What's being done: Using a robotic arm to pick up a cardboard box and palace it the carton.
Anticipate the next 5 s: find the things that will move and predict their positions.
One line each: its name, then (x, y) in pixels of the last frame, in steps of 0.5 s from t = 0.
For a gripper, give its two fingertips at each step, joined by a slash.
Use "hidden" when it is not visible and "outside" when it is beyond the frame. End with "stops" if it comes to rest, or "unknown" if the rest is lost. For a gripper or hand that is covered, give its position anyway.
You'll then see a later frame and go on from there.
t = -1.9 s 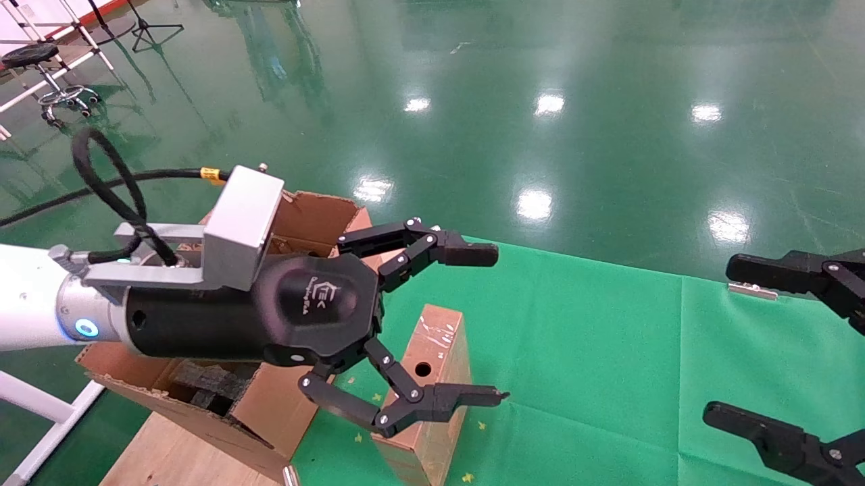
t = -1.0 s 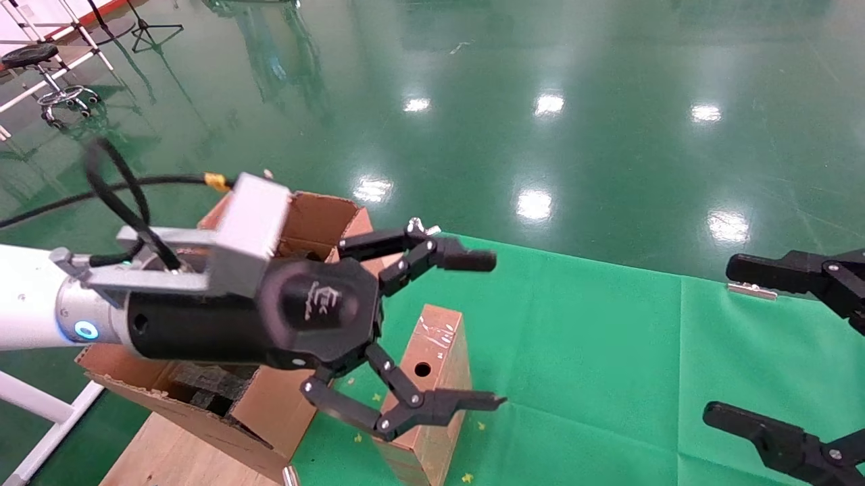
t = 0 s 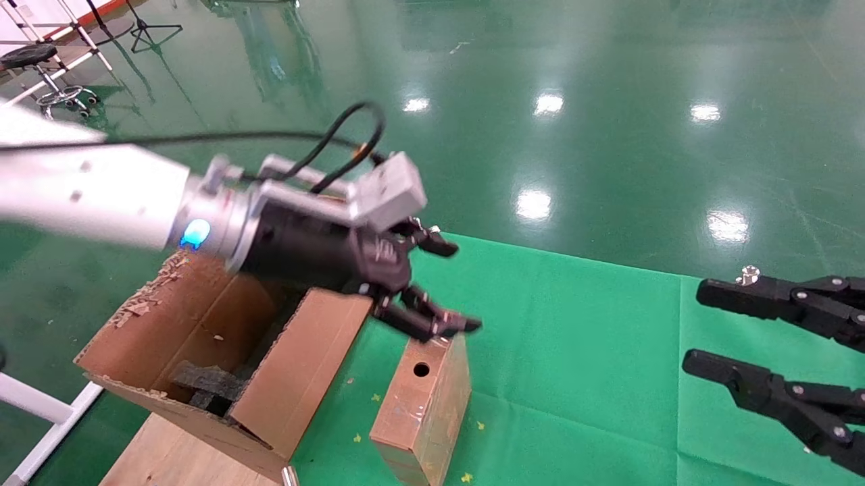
small taped cardboard box: (423, 396) (423, 396) (423, 396) (423, 396) (423, 396) (423, 396) (402, 364) (296, 192) (212, 207) (180, 292) (204, 286)
left gripper: (456, 250)/(478, 325) (461, 309)/(475, 331) (448, 362)/(461, 374) (438, 394)/(453, 409) (436, 401)/(453, 416) (430, 397)/(450, 410) (391, 354)/(418, 365) (272, 185)/(289, 192) (187, 198)/(200, 204) (154, 277)/(168, 283) (186, 269)/(201, 277)
right gripper: (699, 292)/(684, 360) (692, 314)/(686, 337) (692, 319)/(688, 330) (692, 320)/(689, 329) (692, 313)/(687, 336) (698, 294)/(684, 360) (714, 274)/(694, 392) (724, 269)/(702, 406) stops

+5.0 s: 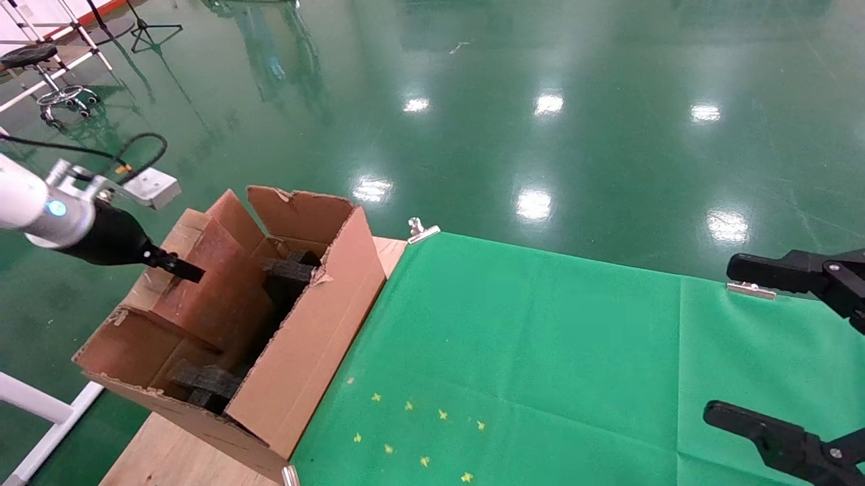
small taped cardboard box: (204, 286) (201, 312) (211, 323) (216, 328) (220, 328) (241, 339) (250, 344) (250, 344) (250, 344) hidden hidden
left gripper: (186, 269)/(201, 277) (199, 302)/(216, 311) (206, 313)/(224, 321) (208, 317)/(229, 327) (220, 290)/(240, 299) (254, 242)/(270, 249) (278, 225)/(303, 261) (334, 231)/(361, 288) (406, 245)/(428, 312) (445, 250)/(461, 352) (483, 255)/(494, 392)

